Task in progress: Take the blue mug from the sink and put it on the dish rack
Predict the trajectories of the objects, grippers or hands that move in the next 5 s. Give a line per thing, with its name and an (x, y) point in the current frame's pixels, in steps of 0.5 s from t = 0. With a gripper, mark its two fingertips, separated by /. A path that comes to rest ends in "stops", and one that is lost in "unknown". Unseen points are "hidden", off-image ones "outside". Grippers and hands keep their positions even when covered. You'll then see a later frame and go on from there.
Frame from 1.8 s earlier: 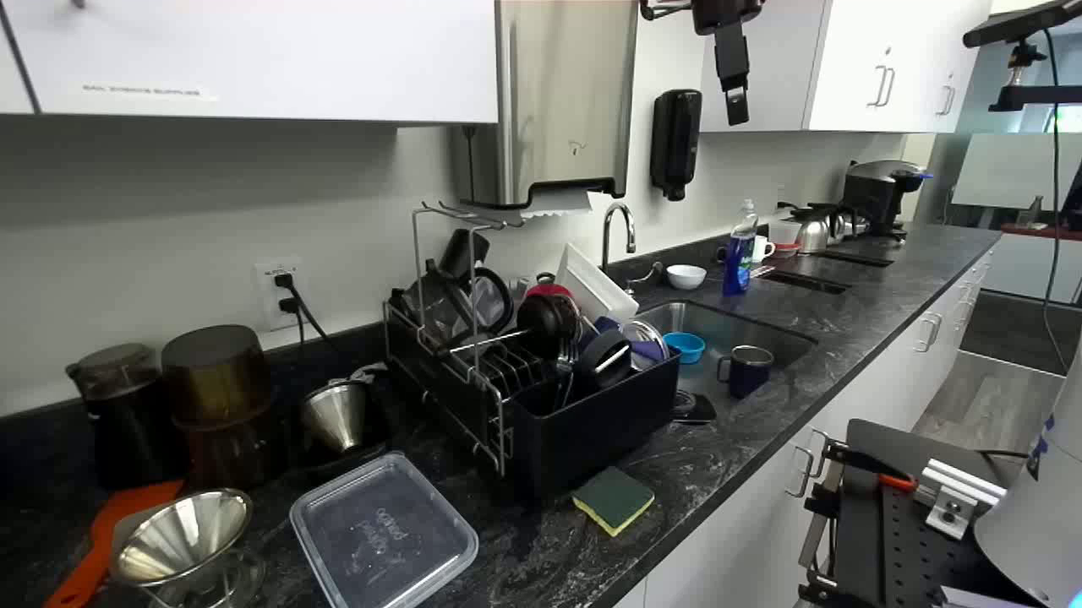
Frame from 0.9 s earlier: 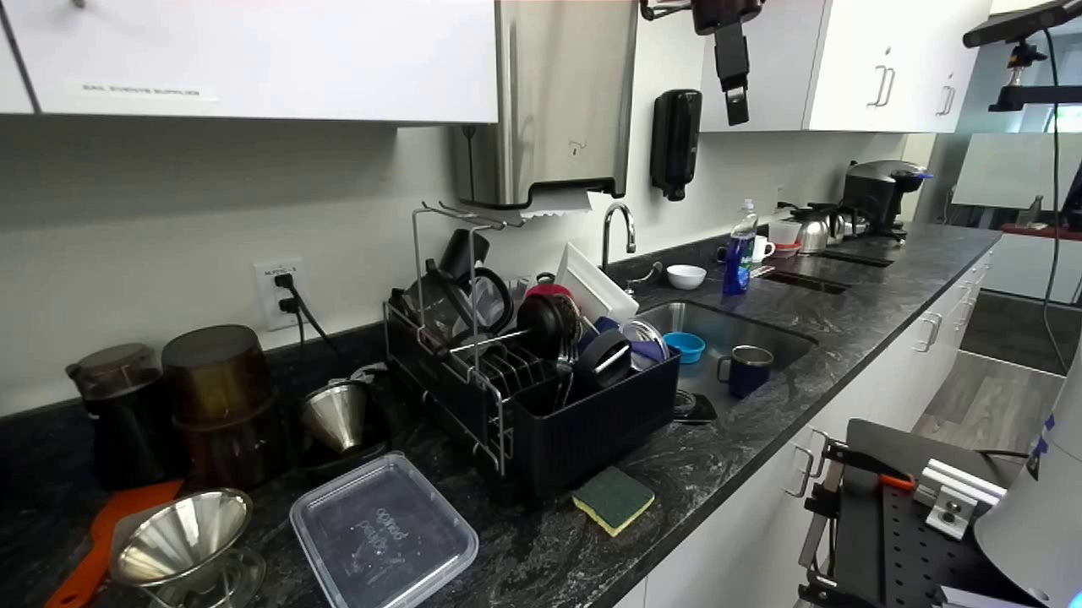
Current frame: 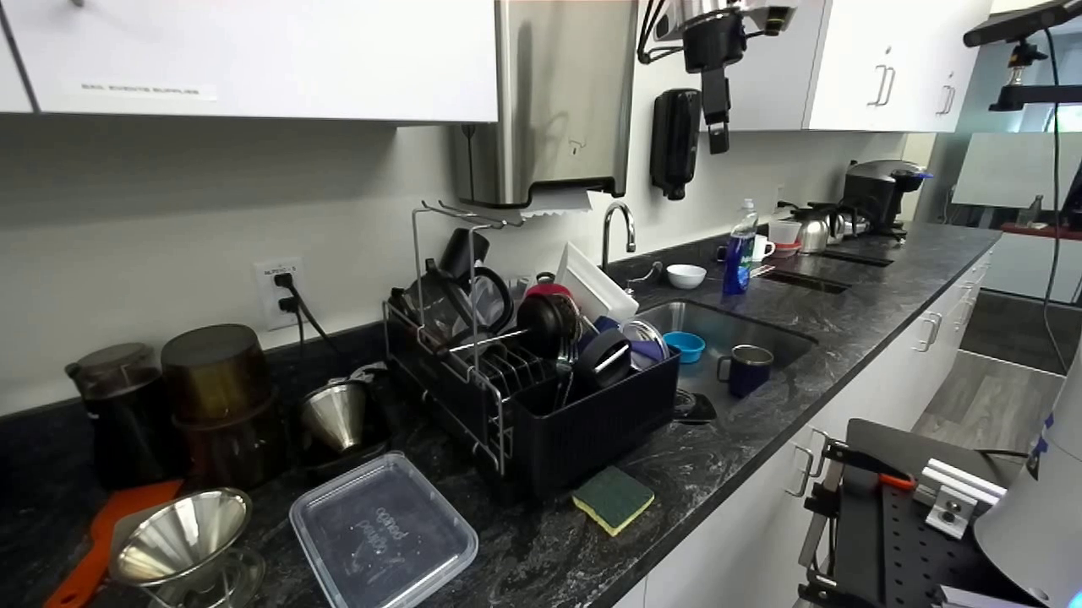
gripper: (720, 151)/(719, 154) (727, 172)/(728, 176) (727, 173)/(728, 178) (725, 173)/(726, 178) (701, 196)/(703, 205) (709, 230)/(714, 242) (742, 257)/(754, 272) (746, 299)/(760, 316) stops

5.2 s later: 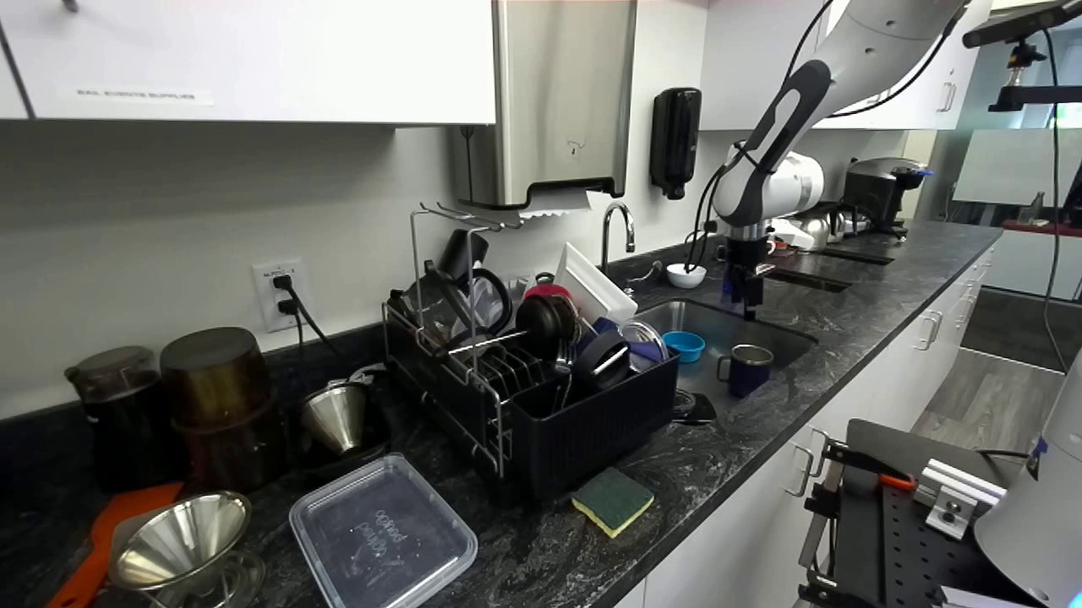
dark blue mug: (746, 370) (746, 370) (746, 370) (746, 370) (746, 370) (746, 370) (746, 370) (746, 370) (741, 367) (735, 355) (728, 341)
gripper: (737, 301)/(750, 318) (732, 312)/(743, 328) (739, 328)/(749, 345) (741, 342)/(751, 359) (741, 349)/(751, 366) (745, 356)/(754, 373) (742, 358)/(754, 377) (750, 362)/(764, 382) (751, 368)/(757, 377) (744, 364)/(745, 365) (738, 348)/(739, 350)

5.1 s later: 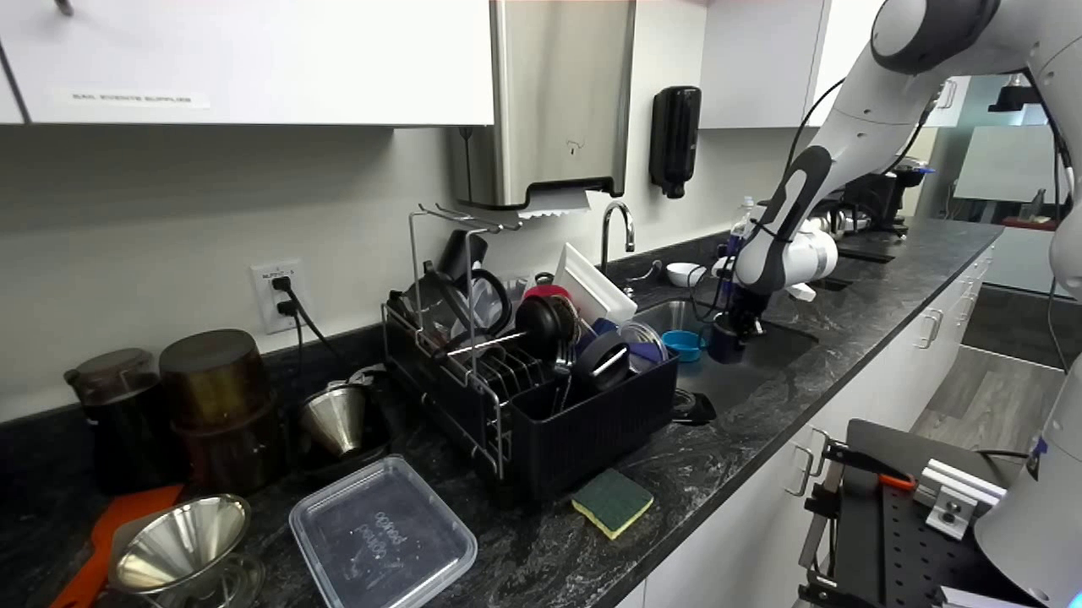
dark blue mug: (727, 339) (713, 324) (711, 315) (711, 309) (711, 303) (715, 291) (725, 296) (735, 302) (750, 309) (770, 309) (772, 291)
gripper: (736, 346)/(738, 348) (726, 330)/(728, 332) (727, 325)/(729, 327) (730, 316)/(732, 317) (730, 312)/(733, 313) (734, 301)/(736, 302) (735, 286)/(737, 287) (739, 293)/(742, 295) (772, 314)/(775, 316) (797, 312)/(800, 313) (786, 292)/(789, 292)

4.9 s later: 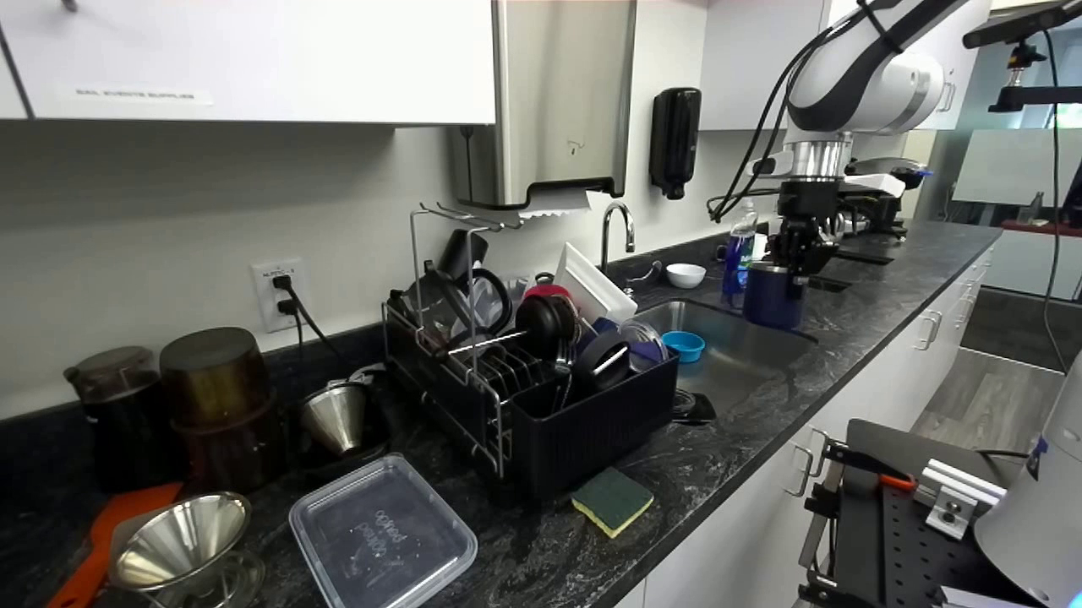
dark blue mug: (773, 296) (769, 279) (767, 271) (765, 268) (764, 265) (764, 262) (764, 259) (750, 248) (735, 236) (720, 228) (697, 223)
gripper: (790, 297)/(793, 298) (784, 280)/(787, 280) (787, 268)/(790, 268) (787, 267)/(790, 268) (787, 267)/(790, 268) (789, 269)/(792, 270) (791, 262)/(795, 263) (783, 254)/(787, 255) (766, 244)/(771, 245) (752, 234)/(757, 235) (729, 229)/(735, 230)

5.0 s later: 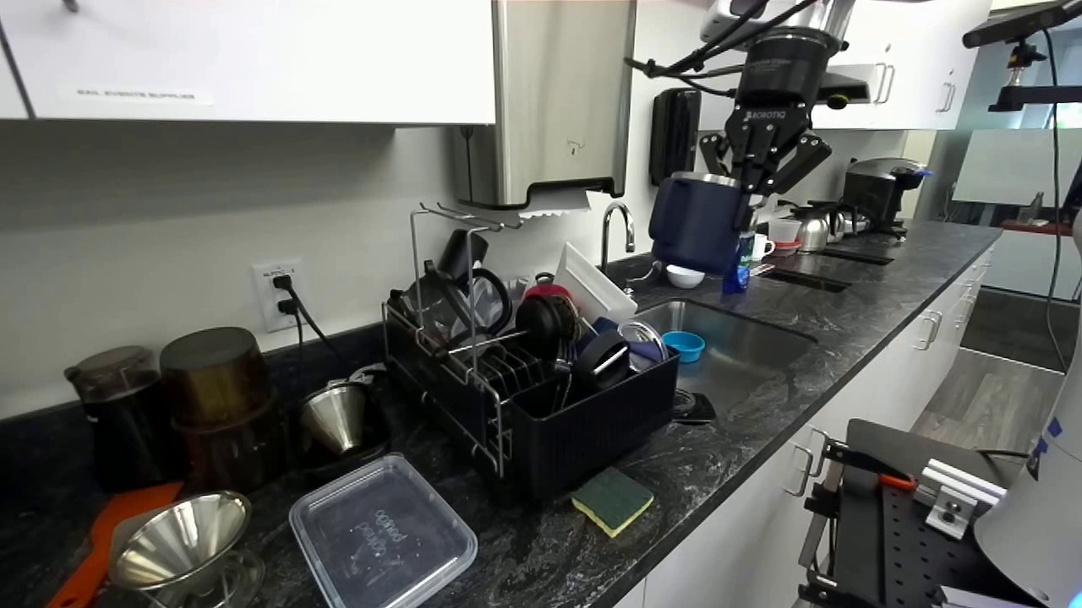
dark blue mug: (697, 223) (662, 217) (630, 228) (610, 226) (594, 224) (577, 227) (567, 229) (561, 232) (555, 236) (551, 246) (544, 259)
gripper: (729, 229)/(735, 230) (695, 223)/(700, 224) (661, 234)/(666, 236) (642, 231)/(646, 232) (624, 228)/(628, 229) (607, 232)/(611, 233) (591, 236)/(595, 238) (586, 238)/(590, 239) (581, 240)/(584, 241) (576, 251)/(580, 252) (573, 256)/(576, 257)

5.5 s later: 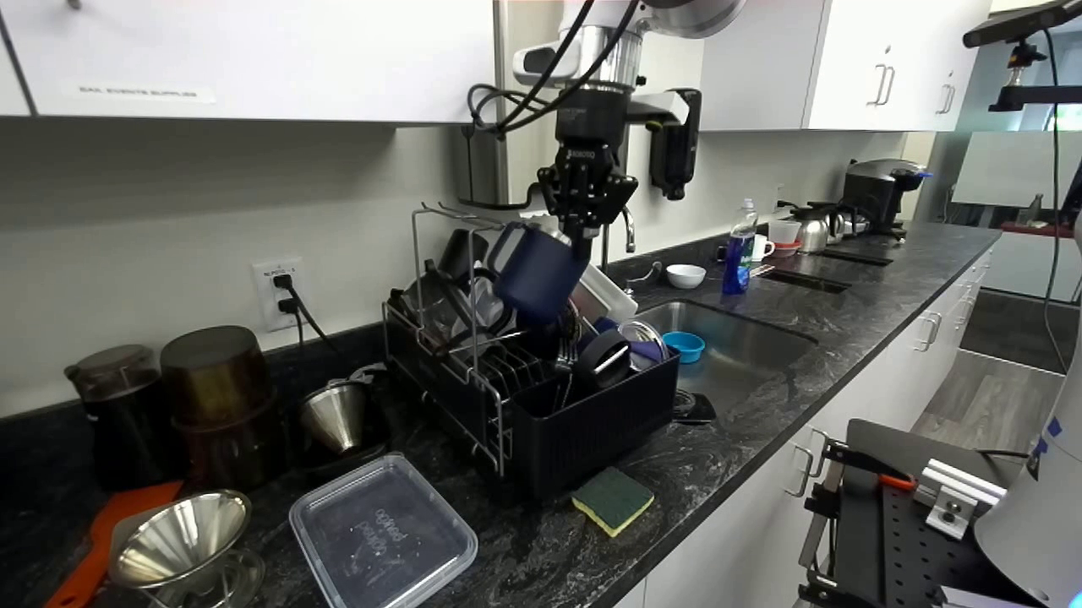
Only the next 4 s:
gripper: (569, 255)/(580, 258) (555, 245)/(596, 256) (574, 219)/(627, 236) (654, 211)/(711, 230) (706, 215)/(746, 227) (735, 229)/(755, 226) (741, 235)/(734, 229) (749, 245)/(733, 249) (765, 241)/(751, 255)

